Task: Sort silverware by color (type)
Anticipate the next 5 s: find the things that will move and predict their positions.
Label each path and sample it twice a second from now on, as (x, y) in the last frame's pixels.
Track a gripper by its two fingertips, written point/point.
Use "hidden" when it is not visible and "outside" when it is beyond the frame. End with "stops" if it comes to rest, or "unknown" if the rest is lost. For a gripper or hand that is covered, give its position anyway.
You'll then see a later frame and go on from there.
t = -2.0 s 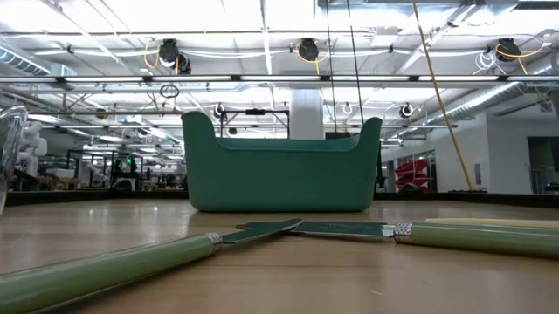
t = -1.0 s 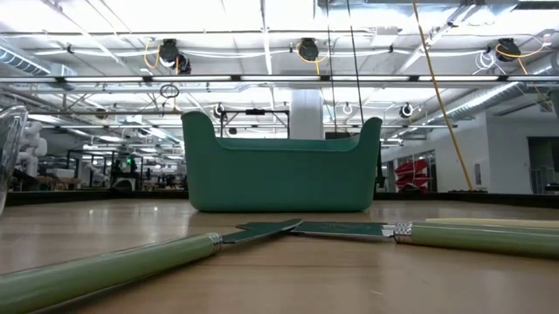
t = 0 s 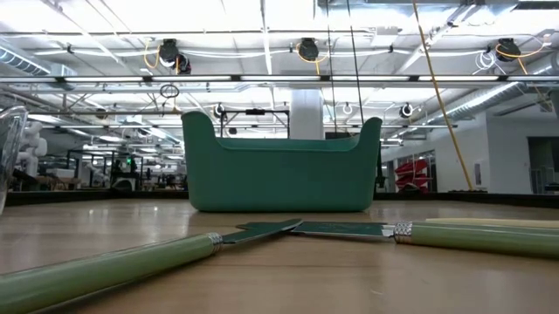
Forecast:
green-handled knife: (140, 261) (140, 261) (140, 261) (140, 261) (140, 261) (140, 261) (140, 261) (140, 261) (132, 253) (129, 252) (127, 255)
green-handled knife: (435, 235) (435, 235) (435, 235) (435, 235) (435, 235) (435, 235) (435, 235) (435, 235) (411, 244) (402, 247) (402, 247)
green-handled knife: (395, 230) (395, 230) (395, 230) (395, 230) (395, 230) (395, 230) (395, 230) (395, 230) (405, 233) stops
pale yellow knife: (494, 223) (494, 223) (494, 223) (494, 223) (494, 223) (494, 223) (494, 223) (494, 223) (463, 210) hidden hidden
robot's right gripper: outside outside outside outside outside/(365, 4) outside/(542, 63) outside outside outside outside (481, 42)/(472, 50)

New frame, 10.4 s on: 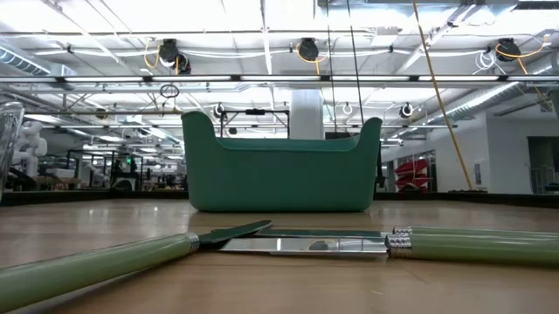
robot's right gripper: outside outside outside outside outside outside outside outside outside outside (544, 18)/(469, 60)

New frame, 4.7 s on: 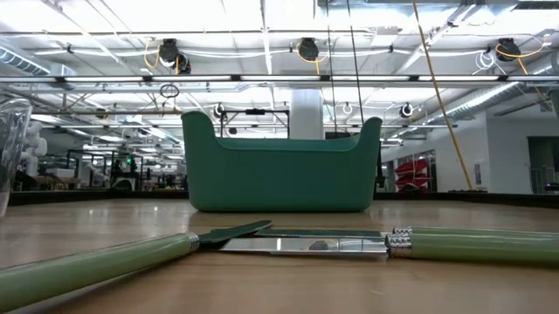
green-handled knife: (409, 235) (409, 235) (409, 235) (409, 235) (409, 235) (408, 235) (414, 229) (426, 220) (428, 185) (450, 199) (471, 221)
robot's right gripper: outside (514, 87)/(456, 105) (403, 189)/(391, 181) (402, 217)/(393, 207) (414, 255)/(404, 242) (420, 282)/(418, 278) (415, 207)/(413, 206) (453, 208)/(450, 207) (487, 185)/(482, 184) (492, 111)/(488, 112) (505, 78)/(505, 78)

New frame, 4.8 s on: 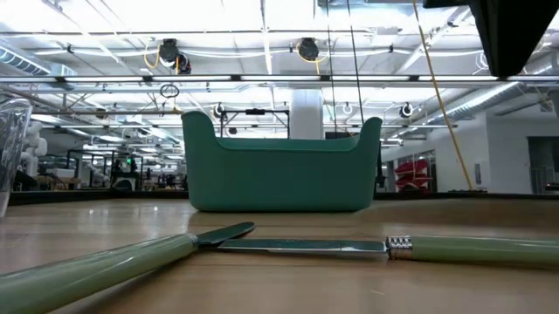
green-handled knife: (467, 215) (475, 230) (480, 238) (473, 237) (456, 233) (438, 229) (435, 228) (426, 223) (428, 225) (433, 228) (432, 228)
robot's left gripper: outside outside outside outside outside (244, 27)/(247, 11) (323, 37)/(335, 22) (334, 137)/(343, 155) (349, 200)/(363, 225) (359, 247)/(361, 252) (358, 248)/(358, 248)
robot's right gripper: (498, 75)/(498, 75) outside outside outside (520, 226)/(519, 226) (544, 191)/(534, 189) outside outside outside outside outside

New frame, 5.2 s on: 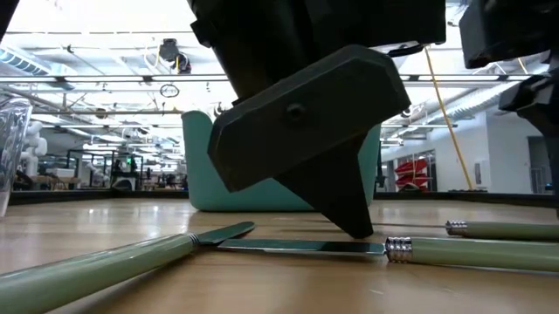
green-handled knife: (430, 228) (426, 226) (424, 226) (425, 227) (424, 226) (419, 224) (414, 222) (415, 221) (416, 178) (415, 94) hidden
robot's left gripper: (358, 248)/(358, 249) (357, 250)/(357, 250) (357, 251)/(357, 252) (357, 252)/(357, 252) (307, 207)/(307, 223) (336, 197)/(341, 214) (342, 236)/(344, 246) (348, 245)/(348, 246) (345, 209)/(349, 220) (273, 40)/(273, 45) (254, 13)/(251, 16)
robot's right gripper: outside outside/(554, 223) outside/(525, 208) outside/(528, 236) outside outside outside outside/(517, 229) outside/(555, 228) outside outside

